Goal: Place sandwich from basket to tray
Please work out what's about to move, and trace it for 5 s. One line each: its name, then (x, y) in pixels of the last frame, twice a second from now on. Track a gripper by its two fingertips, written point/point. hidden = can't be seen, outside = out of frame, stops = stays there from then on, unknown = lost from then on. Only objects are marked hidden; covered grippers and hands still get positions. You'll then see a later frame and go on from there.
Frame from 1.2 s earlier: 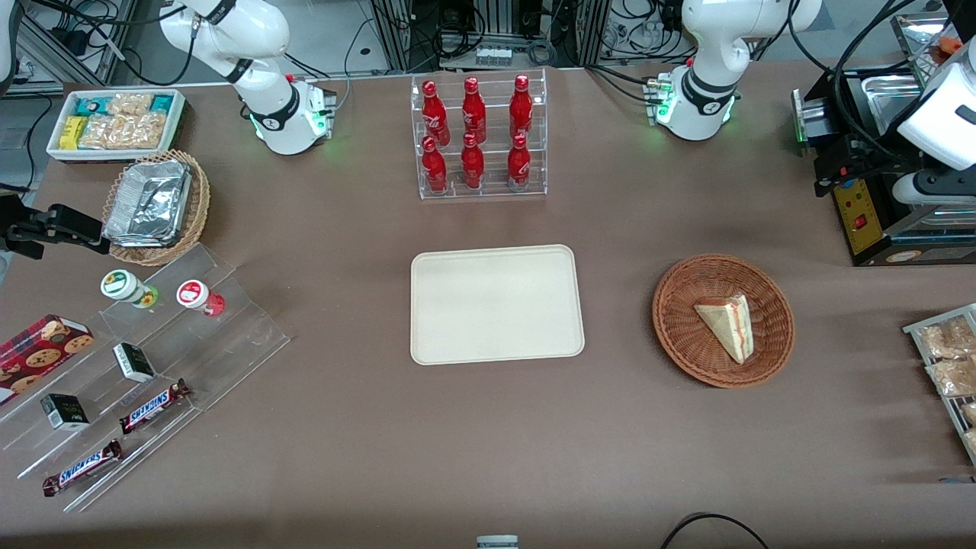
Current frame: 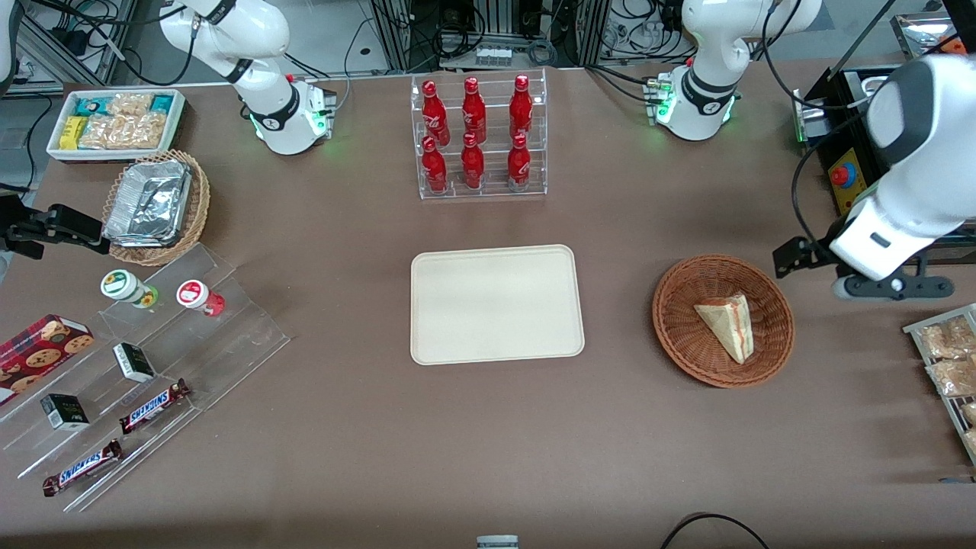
wrapped triangular sandwich: (729, 325) (729, 325) (729, 325) (729, 325) (729, 325) (729, 325) (732, 323) (725, 309) (679, 298) (593, 294) (529, 300)
gripper: (779, 273)/(835, 274) (754, 286)/(802, 283) (738, 306)/(780, 295) (724, 313)/(762, 298) (717, 321)/(754, 305) (719, 321)/(742, 310) (728, 316)/(737, 312) (741, 292)/(749, 289) (683, 277)/(691, 276) (585, 264)/(594, 264) (521, 279)/(529, 279)

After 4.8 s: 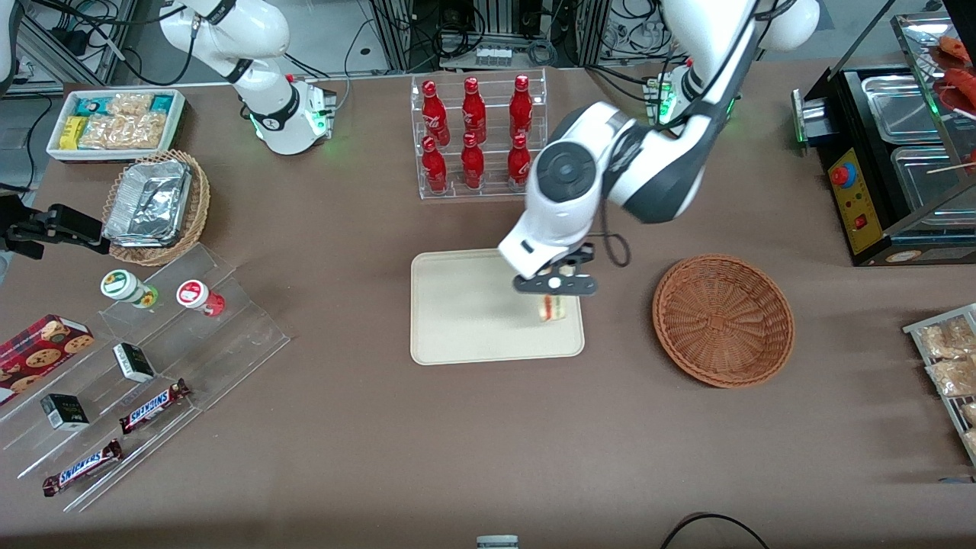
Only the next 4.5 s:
wrapped triangular sandwich: (549, 293) (513, 306) (504, 308) stops
gripper: (547, 267)/(555, 267) (510, 291)/(517, 291) (500, 292)/(507, 293) (498, 290)/(504, 290) (483, 289)/(514, 290) (506, 281)/(554, 279) (610, 254)/(666, 244) (712, 225)/(773, 220) (787, 195)/(849, 195) (812, 179)/(876, 184)

